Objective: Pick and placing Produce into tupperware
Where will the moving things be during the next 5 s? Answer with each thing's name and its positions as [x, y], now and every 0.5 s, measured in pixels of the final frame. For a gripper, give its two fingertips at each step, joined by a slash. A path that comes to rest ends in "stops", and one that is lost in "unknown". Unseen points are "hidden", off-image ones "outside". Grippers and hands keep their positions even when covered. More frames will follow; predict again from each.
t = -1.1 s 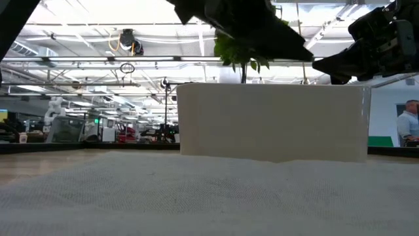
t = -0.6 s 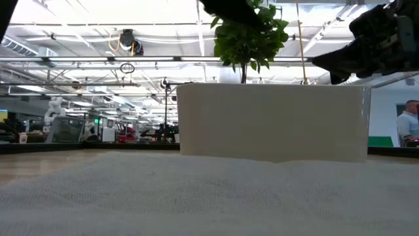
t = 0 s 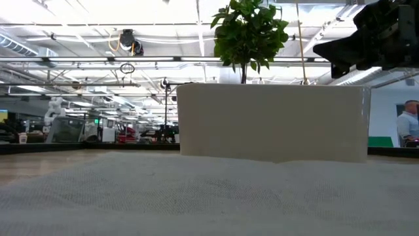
robot's left gripper: outside [156, 19]/[156, 19] [120, 33]/[120, 33] [118, 52]/[118, 52] [112, 54]/[112, 54] stops
robot's right gripper: [314, 50]/[314, 50] [315, 46]/[315, 46] [320, 40]/[320, 40] [324, 35]/[324, 35] [325, 38]/[325, 38] stops

